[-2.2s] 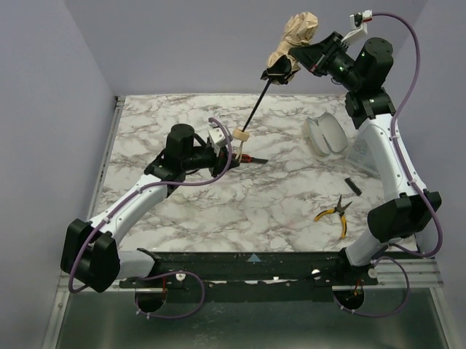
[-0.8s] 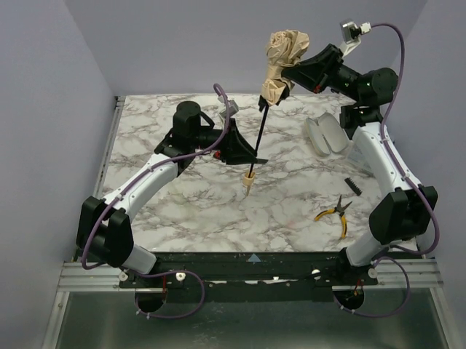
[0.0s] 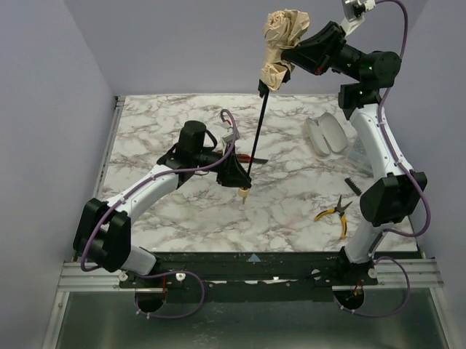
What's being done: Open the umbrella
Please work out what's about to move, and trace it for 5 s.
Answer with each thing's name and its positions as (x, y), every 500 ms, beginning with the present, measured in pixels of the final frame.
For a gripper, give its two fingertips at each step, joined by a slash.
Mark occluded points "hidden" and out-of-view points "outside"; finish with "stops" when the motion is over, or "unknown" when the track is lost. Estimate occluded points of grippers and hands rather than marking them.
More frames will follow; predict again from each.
beige and black umbrella: (269, 81) (269, 83) (273, 93) (262, 112) (250, 131) (244, 129) (236, 125) (235, 123) (237, 124) (235, 124) (233, 127)
robot's left gripper: (251, 182)/(252, 186) (250, 184)/(251, 189) (249, 143)/(254, 157) (239, 97)/(254, 111) (244, 97)/(264, 109) (249, 107)/(252, 108) (239, 103)/(244, 105) (242, 104)/(247, 106) (243, 105)/(249, 107) (242, 104)/(247, 107) (238, 108)/(244, 111)
robot's right gripper: (283, 51)/(283, 50) (282, 53)/(281, 52) (289, 63)/(289, 63) (270, 83)/(270, 82) (262, 96)/(262, 96) (260, 97)/(264, 93) (270, 93)/(274, 91) (255, 97)/(260, 97) (255, 97)/(256, 97) (251, 98)/(253, 98) (249, 101)/(249, 101)

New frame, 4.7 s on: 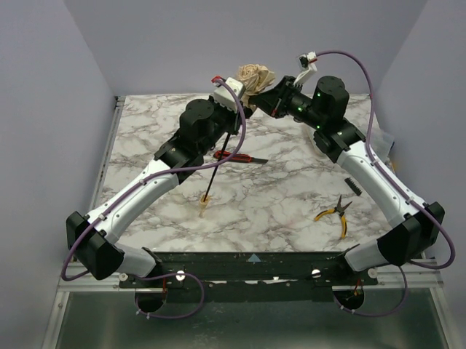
beige and black umbrella: (234, 124) (232, 130) (232, 138) (232, 130) (231, 128) (234, 129) (232, 130) (237, 129) (233, 129) stops
robot's left gripper: (241, 105)/(246, 108) (239, 111)/(244, 114) (240, 120)/(245, 122) (240, 111)/(245, 114) (236, 111)/(241, 113) (241, 112)/(246, 115) (240, 113)/(245, 116) (244, 113)/(249, 116) (240, 115)/(245, 118) stops
robot's right gripper: (250, 98)/(251, 98) (251, 102)/(251, 102) (259, 116)/(259, 116) (268, 124)/(271, 122) (256, 115)/(265, 106) (249, 110)/(256, 106) (253, 107)/(253, 107) (266, 116)/(266, 116) (255, 120)/(264, 112) (250, 112)/(254, 111) (259, 112)/(259, 112)

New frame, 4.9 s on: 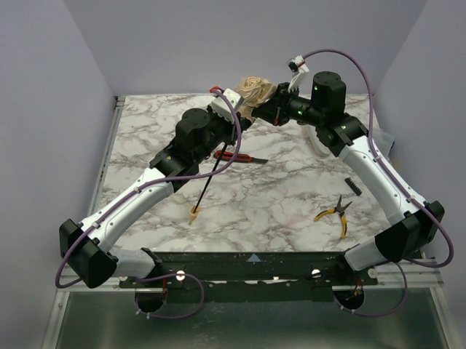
beige and black umbrella: (231, 132) (236, 134) (232, 137) (229, 141) (225, 145) (222, 149) (244, 116) (222, 73) (220, 73) (215, 81) (226, 98)
robot's left gripper: (240, 115)/(245, 119) (245, 118)/(250, 122) (240, 126)/(244, 130) (249, 137)/(249, 143) (251, 148)/(250, 155) (244, 147)/(244, 154) (201, 91)/(220, 117) (217, 98)/(229, 102) (228, 73)/(237, 76) (236, 83)/(238, 84) (251, 100)/(251, 102)
robot's right gripper: (254, 110)/(254, 110) (265, 117)/(268, 116) (271, 126)/(287, 105) (290, 151)/(293, 116) (273, 171)/(270, 138) (265, 150)/(265, 147) (279, 131)/(281, 129) (265, 96)/(267, 94) (258, 100)/(259, 99) (259, 121)/(265, 102) (253, 144)/(255, 124)

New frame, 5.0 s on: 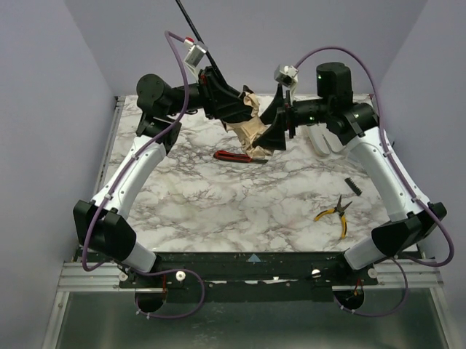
beige and black umbrella: (226, 98) (235, 98) (256, 88) (259, 87) (256, 89) (255, 91) (253, 94) (250, 99) (248, 100) (246, 100) (238, 110)
robot's left gripper: (251, 100)/(251, 102) (257, 96)/(257, 99) (207, 82)/(218, 88) (245, 111)/(254, 117) (250, 109)/(251, 110) (251, 111)/(255, 112) (251, 112)/(252, 112) (247, 117)/(247, 117) (234, 123)/(234, 123) (202, 109)/(215, 114) (219, 73)/(228, 88)
robot's right gripper: (253, 144)/(255, 124) (248, 145)/(247, 142) (254, 126)/(258, 122) (253, 125)/(258, 121) (252, 127)/(257, 122) (252, 127)/(258, 122) (253, 128)/(259, 124) (249, 136)/(255, 131) (244, 144)/(248, 138) (249, 132)/(253, 127) (245, 146)/(247, 139)

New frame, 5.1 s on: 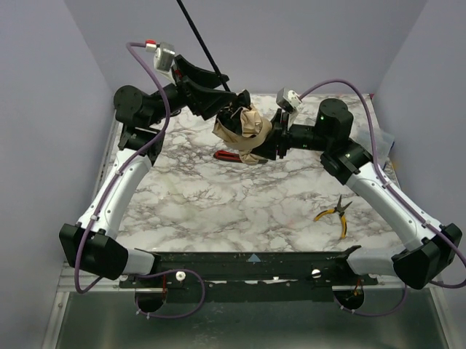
beige and black umbrella: (235, 113) (229, 111) (223, 112) (223, 119) (232, 137) (242, 146) (238, 147) (243, 149) (248, 154) (250, 163) (252, 165)
robot's left gripper: (226, 76)/(234, 91) (238, 82)/(238, 83) (217, 71)/(219, 72) (218, 76)/(220, 78) (244, 106)/(244, 108) (248, 105)/(249, 107) (233, 99)/(234, 101) (242, 99)/(243, 101) (247, 92)/(248, 94) (243, 82)/(244, 83) (239, 80)/(240, 82)
robot's right gripper: (245, 147)/(246, 140) (245, 153)/(250, 136) (263, 176)/(275, 154) (268, 143)/(284, 125) (263, 139)/(271, 125) (249, 144)/(257, 124) (268, 172)/(275, 145) (260, 120)/(263, 112) (236, 148)/(236, 143) (235, 170)/(233, 147) (246, 164)/(246, 143)

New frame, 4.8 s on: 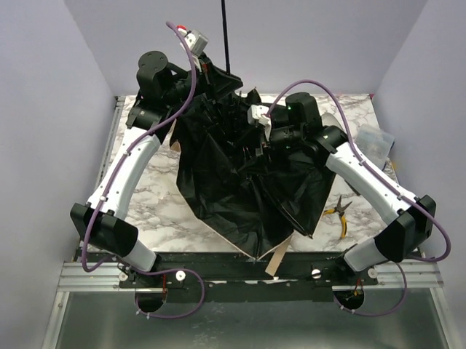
beige and black umbrella: (251, 166) (253, 164) (256, 163) (256, 163) (256, 168) (259, 172) (255, 175) (230, 176) (237, 177) (240, 180) (243, 181)
robot's left gripper: (239, 78)/(240, 79) (239, 86)/(240, 87) (243, 91)/(244, 93) (248, 96)/(248, 98) (254, 106)/(255, 108) (263, 116)/(263, 118) (254, 120)/(258, 135) (219, 133)/(229, 154) (196, 137)/(207, 150) (235, 110)/(239, 118) (245, 129)/(249, 132)
robot's right gripper: (238, 172)/(237, 146) (251, 142)/(254, 126) (252, 131)/(259, 121) (257, 127)/(264, 107) (258, 90)/(261, 70) (243, 90)/(244, 80) (239, 90)/(239, 89) (239, 90)/(239, 89) (238, 91)/(239, 90) (236, 93)/(237, 92) (238, 87)/(238, 86)

